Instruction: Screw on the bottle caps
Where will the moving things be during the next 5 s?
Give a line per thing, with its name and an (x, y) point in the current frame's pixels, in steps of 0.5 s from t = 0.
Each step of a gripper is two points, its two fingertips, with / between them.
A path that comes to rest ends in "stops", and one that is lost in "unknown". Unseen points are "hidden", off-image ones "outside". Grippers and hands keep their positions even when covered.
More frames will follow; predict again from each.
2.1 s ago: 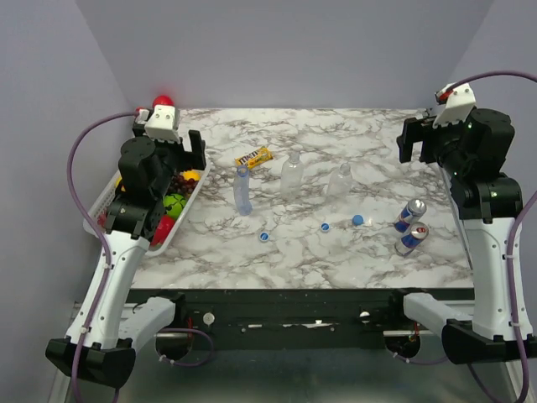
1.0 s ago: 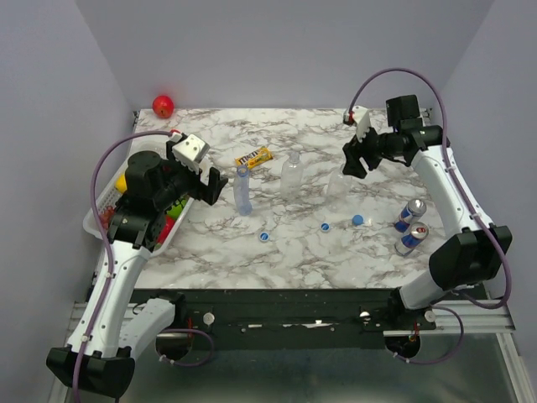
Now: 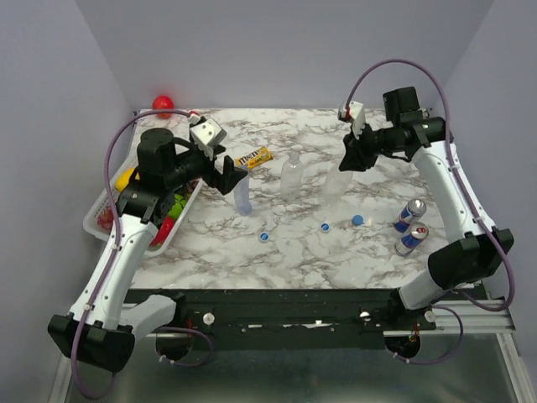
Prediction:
clear plastic bottle: (336, 185) (327, 185) (318, 185) (296, 185) (261, 179) (248, 166) (248, 166) (252, 177) (270, 221) (276, 231) (276, 231)
blue and white bottle cap: (325, 227) (325, 227) (325, 227) (325, 227) (325, 227) (325, 227) hidden hidden (331, 200) (308, 223) (300, 223)
robot's left gripper: (226, 149)/(247, 171) (295, 172)/(304, 203) (307, 185)/(313, 210) (284, 193)/(288, 207) (247, 178)/(256, 190) (242, 175)/(250, 188) (240, 174)/(249, 186) (242, 180)/(251, 193) (264, 230)/(267, 244) (269, 229)/(271, 243) (269, 227)/(271, 241)
robot's right gripper: (340, 166)/(343, 160) (338, 165)/(339, 157) (331, 170)/(331, 162) (336, 171)/(341, 151) (336, 229)/(337, 209) (325, 231)/(323, 216) (325, 231)/(323, 221) (327, 228)/(325, 220) (332, 201)/(332, 189) (308, 230)/(304, 219) (298, 227)/(295, 216)

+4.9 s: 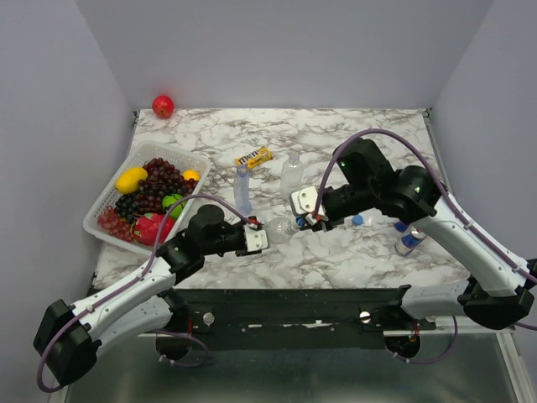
blue and white bottle cap: (300, 222) (300, 225) (297, 227) (294, 223) (290, 219) hidden hidden hidden (289, 214) stops
robot's right gripper: (300, 227)/(296, 216) (299, 231)/(294, 220) (298, 232)/(293, 221) (295, 228)/(292, 218) (288, 224)/(288, 214) (285, 215)/(288, 207) (283, 213)/(286, 201) (284, 223)/(292, 193) (302, 230)/(298, 192) (295, 238)/(282, 202) (298, 241)/(284, 207)

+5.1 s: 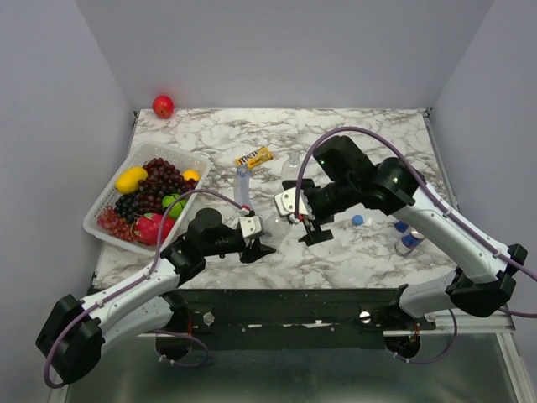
clear plastic bottle: (274, 229) (272, 225) (275, 226) (274, 225) (272, 221) (274, 223) (274, 222) (268, 214) (273, 222) stops
blue and white bottle cap: (291, 217) (286, 210) (287, 209) hidden hidden hidden (287, 205) (281, 190) (288, 205) (290, 205) (292, 208)
robot's left gripper: (273, 235)/(276, 248) (270, 232)/(275, 245) (272, 236)/(275, 249) (274, 235)/(277, 248) (271, 230)/(275, 241) (272, 238)/(274, 251) (272, 232)/(275, 245) (268, 225)/(272, 236) (268, 237)/(270, 249) (268, 231)/(271, 243) (264, 230)/(268, 241)
robot's right gripper: (298, 240)/(285, 206) (305, 240)/(298, 211) (292, 231)/(281, 196) (297, 239)/(284, 206) (308, 242)/(301, 210) (292, 227)/(284, 192) (295, 234)/(283, 201) (311, 243)/(304, 212) (297, 223)/(291, 187) (291, 231)/(282, 198) (296, 230)/(293, 197)

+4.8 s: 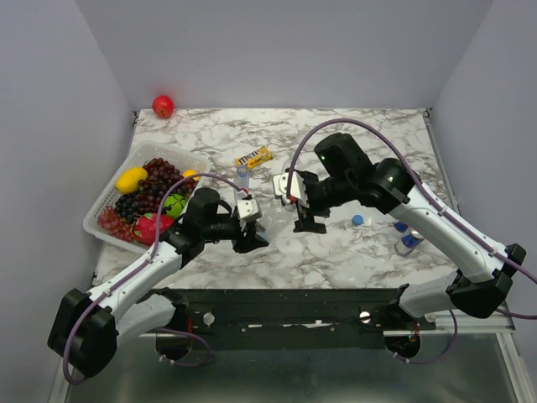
clear plastic bottle: (273, 220) (278, 228) (278, 228) (277, 228) (273, 224) (271, 215) (274, 213) (275, 213) (277, 210) (289, 195) (315, 166)
blue and white bottle cap: (288, 202) (300, 220) (300, 221) hidden (293, 214) (290, 199) (291, 197) (293, 197) (294, 194) (306, 176) (333, 143)
robot's left gripper: (266, 230)/(269, 241) (261, 232)/(263, 246) (262, 231)/(263, 244) (263, 230)/(264, 244) (260, 227)/(263, 241) (263, 226)/(267, 239) (267, 220)/(270, 234) (269, 222)/(272, 235) (269, 219)/(272, 233) (269, 210)/(275, 223) (257, 206)/(268, 236)
robot's right gripper: (294, 231)/(288, 198) (307, 223)/(304, 189) (312, 239)/(302, 213) (302, 230)/(297, 217) (290, 217)/(290, 207) (287, 177)/(293, 163) (298, 207)/(294, 186) (294, 201)/(290, 182) (292, 200)/(291, 190) (292, 192)/(292, 182) (325, 150)/(328, 141)

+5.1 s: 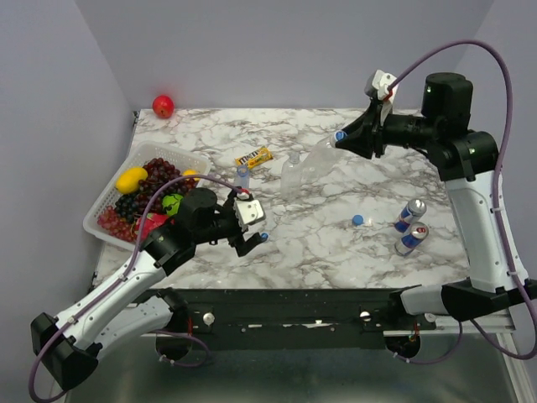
clear plastic bottle: (320, 160) (347, 156) (344, 156) (342, 162) stops
clear plastic bottle: (291, 175) (291, 175) (291, 175) (291, 175) (291, 175) (291, 175) (291, 175) (295, 171) (299, 168) (297, 171) (292, 170)
blue and white bottle cap: (339, 136) (354, 131) (351, 132) (350, 138) (349, 140) hidden hidden hidden hidden hidden hidden
robot's left gripper: (255, 208)/(267, 238) (255, 201)/(266, 231) (237, 182)/(252, 210) (236, 185)/(251, 212) (235, 186)/(250, 214) (215, 177)/(237, 200) (188, 187)/(213, 209) (202, 152)/(229, 169) (260, 161)/(279, 189) (296, 174)/(308, 202) (301, 181)/(309, 203)
robot's right gripper: (337, 141)/(340, 132) (352, 134)/(357, 130) (349, 136)/(353, 131) (348, 142)/(354, 134) (347, 143)/(356, 132) (313, 144)/(320, 123) (293, 164)/(299, 146) (288, 163)/(289, 157) (312, 152)/(315, 145) (309, 155)/(312, 149) (308, 161)/(310, 155)

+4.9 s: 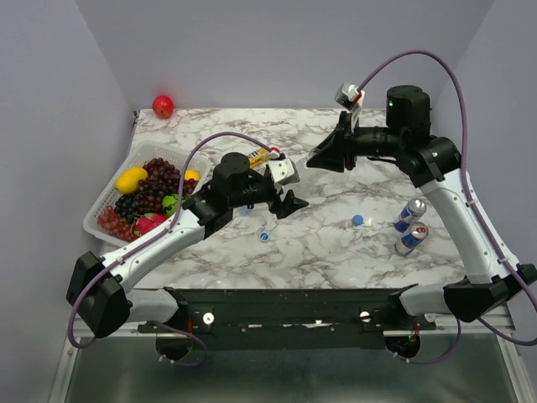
clear plastic bottle: (295, 172) (277, 162) (198, 134) (170, 131) (170, 133) (192, 151) (256, 215) (273, 246) stops
blue and white bottle cap: (263, 237) (263, 237) (263, 237) (263, 237) hidden hidden (307, 197) (300, 232) (296, 234) (292, 234) (290, 232)
robot's left gripper: (301, 181)/(309, 203) (274, 166)/(282, 188) (198, 141)/(217, 157) (172, 143)/(194, 152) (173, 147)/(195, 155) (183, 153)/(203, 164) (261, 223)/(264, 244) (276, 243)/(276, 265) (276, 239)/(275, 262) stops
robot's right gripper: (308, 161)/(310, 154) (313, 146)/(320, 123) (283, 229)/(279, 211) (269, 241)/(263, 227) (266, 245)/(260, 233) (271, 245)/(268, 238) (306, 203)/(303, 192) (299, 239)/(294, 229) (295, 241)/(290, 230) (290, 240)/(285, 230) (290, 239)/(286, 229)

